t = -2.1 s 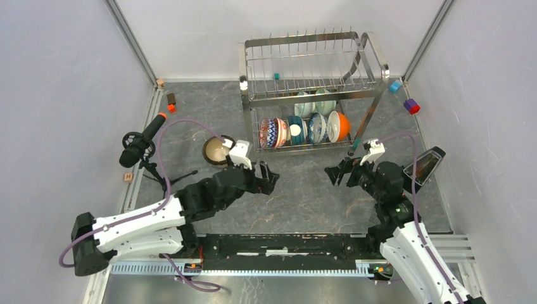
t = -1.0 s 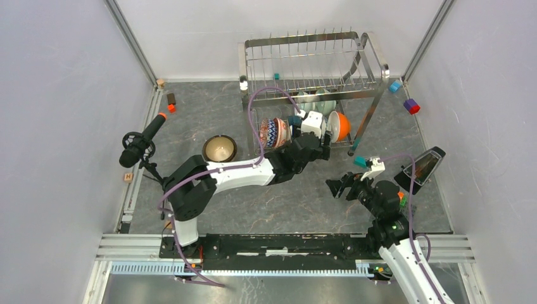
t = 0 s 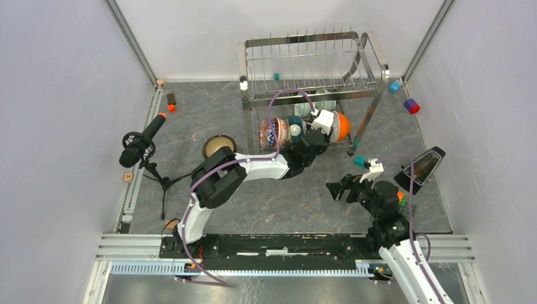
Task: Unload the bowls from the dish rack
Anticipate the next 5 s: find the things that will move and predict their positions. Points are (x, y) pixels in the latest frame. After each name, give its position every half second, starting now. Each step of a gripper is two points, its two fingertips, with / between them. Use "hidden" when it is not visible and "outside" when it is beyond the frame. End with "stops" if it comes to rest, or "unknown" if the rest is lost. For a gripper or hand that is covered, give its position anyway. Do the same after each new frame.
blue and white floral bowl: (317, 129) (317, 129) (317, 129) (317, 129) (317, 129) (313, 127) (310, 125) (310, 125) (310, 126) (309, 131) (300, 152)
robot's left gripper: (320, 128)/(328, 132) (323, 128)/(328, 130) (324, 128)/(328, 130) (321, 132)/(324, 133) (317, 131)/(319, 132) (313, 125)/(315, 125) (315, 119)/(316, 119) (313, 121)/(313, 121) (315, 119)/(315, 119) (312, 129)/(312, 129) (302, 149)/(302, 149)
robot's right gripper: (327, 184)/(343, 181) (326, 184)/(342, 181) (326, 184)/(342, 181) (328, 182)/(345, 180) (330, 176)/(348, 175) (331, 175)/(348, 174) (331, 175)/(349, 174) (331, 174)/(349, 173) (331, 174)/(349, 173) (333, 171)/(352, 169) (336, 168)/(355, 166)

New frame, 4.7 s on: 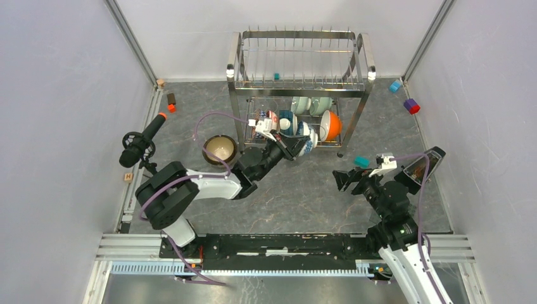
blue and white floral bowl: (306, 139) (295, 163) (280, 184) (264, 192) (268, 201) (275, 207) (277, 209) (279, 211) (286, 212) (300, 213) (301, 214)
robot's left gripper: (308, 136)/(308, 136) (297, 162)/(297, 162) (288, 189)/(288, 189) (278, 198)/(278, 198) (280, 208)/(280, 208) (287, 224)/(287, 224) (288, 225)/(288, 225) (286, 220)/(292, 234) (283, 208)/(297, 232) (267, 199)/(289, 212) (275, 205)/(289, 207)
robot's right gripper: (334, 171)/(352, 169) (335, 167)/(354, 164) (323, 179)/(340, 173) (313, 183)/(329, 176) (303, 189)/(319, 180) (294, 199)/(309, 188) (291, 209)/(300, 201) (291, 206)/(294, 203) (295, 202)/(295, 202) (312, 202)/(312, 202) (313, 204)/(313, 204)

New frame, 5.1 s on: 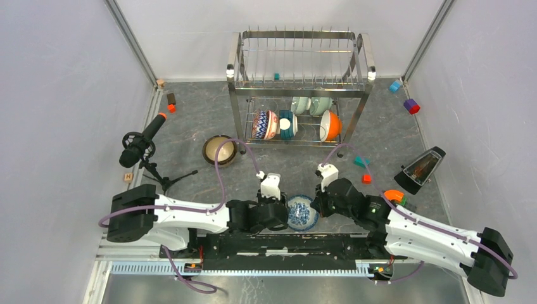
blue and white floral bowl: (301, 213) (298, 212) (303, 213) (314, 200) (334, 183) (357, 165) (371, 148) (374, 126) stops
robot's left gripper: (278, 206)/(289, 209) (284, 208)/(284, 208) (287, 211)/(287, 211) (283, 207)/(304, 212) (270, 200)/(292, 204) (248, 194)/(271, 196) (240, 191)/(263, 192) stops
robot's right gripper: (312, 203)/(312, 203) (310, 204)/(311, 204) (312, 206)/(313, 205) (324, 199)/(324, 199) (351, 178)/(351, 178) (375, 166)/(375, 166) (393, 155)/(393, 155) (391, 130)/(391, 130) (389, 128)/(389, 128) (384, 127)/(389, 130) (386, 113)/(401, 124)

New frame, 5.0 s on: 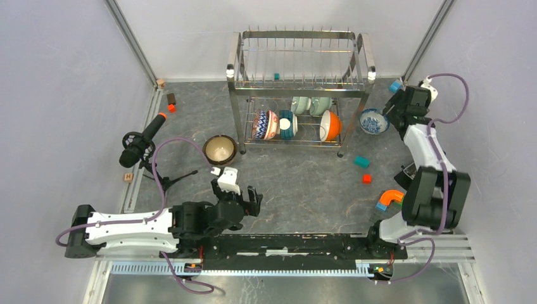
robot's left gripper: (238, 189)/(261, 194) (246, 182)/(269, 190) (282, 162)/(306, 171) (306, 145)/(326, 147) (314, 128)/(332, 129) (319, 126)/(335, 127) (325, 129)/(335, 131) (332, 129)/(335, 130) (332, 126)/(334, 126) stops
robot's right gripper: (387, 111)/(403, 122) (375, 144)/(389, 155) (343, 172)/(358, 173) (332, 176)/(345, 173) (338, 173)/(351, 172) (341, 168)/(354, 168) (344, 164)/(358, 163) stops

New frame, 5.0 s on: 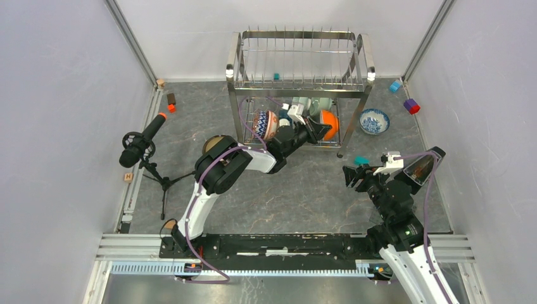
orange bowl with white interior: (328, 125) (329, 125) (329, 120) (328, 125) (326, 143) (323, 172) (301, 191) (282, 201) (279, 210) (275, 219) (278, 221)
robot's left gripper: (329, 125)/(331, 125) (331, 124)/(332, 124) (332, 120)/(333, 120) (330, 125)/(331, 126) (329, 139)/(330, 139) (326, 166)/(327, 166) (314, 218)/(315, 219) (277, 220)/(278, 221) (271, 232)/(271, 233) (273, 235)/(272, 236) (275, 238)/(275, 239)
robot's right gripper: (344, 166)/(358, 165) (344, 166)/(359, 165) (344, 167)/(358, 166) (343, 167)/(359, 166) (344, 164)/(364, 162) (351, 161)/(373, 157) (332, 170)/(350, 161) (314, 179)/(328, 168) (290, 203)/(302, 188) (281, 207)/(290, 195) (284, 210)/(288, 205)

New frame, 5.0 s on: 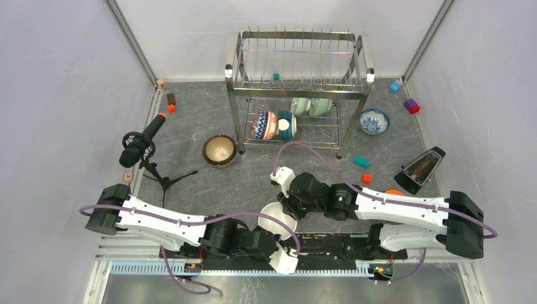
orange bowl with white interior: (278, 221) (281, 221) (291, 217) (302, 207) (321, 192) (329, 184) (320, 193) (304, 207) (299, 212) (295, 212) (278, 211)
robot's left gripper: (275, 237)/(275, 239) (280, 237)/(279, 239) (283, 218)/(283, 244) (270, 202)/(284, 227) (253, 191)/(275, 207) (243, 196)/(267, 205) (239, 194)/(263, 199) (268, 203)/(290, 209) (277, 208)/(290, 212) (279, 209)/(280, 210) (261, 205)/(261, 205)
robot's right gripper: (284, 210)/(287, 205) (288, 207)/(288, 207) (299, 202)/(299, 202) (315, 195)/(315, 195) (335, 183)/(335, 183) (346, 179)/(346, 179) (325, 191)/(325, 191) (310, 202)/(310, 202) (308, 203)/(308, 203) (304, 205)/(304, 205) (289, 207)/(306, 197)

